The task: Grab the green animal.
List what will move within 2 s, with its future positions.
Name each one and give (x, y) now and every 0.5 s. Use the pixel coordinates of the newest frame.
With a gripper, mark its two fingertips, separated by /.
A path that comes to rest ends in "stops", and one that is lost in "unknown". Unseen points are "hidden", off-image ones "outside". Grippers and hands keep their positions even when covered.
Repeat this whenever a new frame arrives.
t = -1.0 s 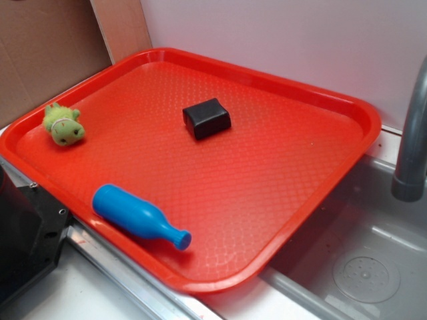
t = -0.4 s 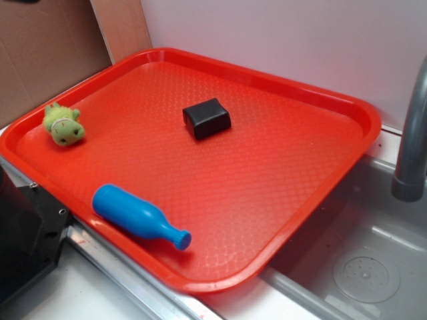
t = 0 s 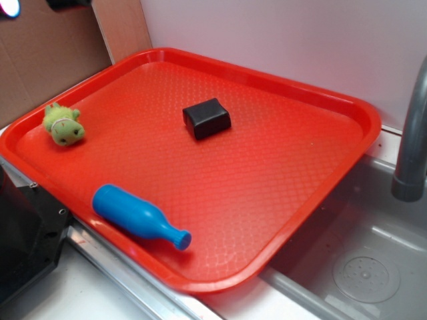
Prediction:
robot's right gripper: (12, 16)/(70, 7) (27, 73)/(81, 49) (41, 111)/(88, 90) (40, 132)/(85, 113) (44, 139)/(80, 123)

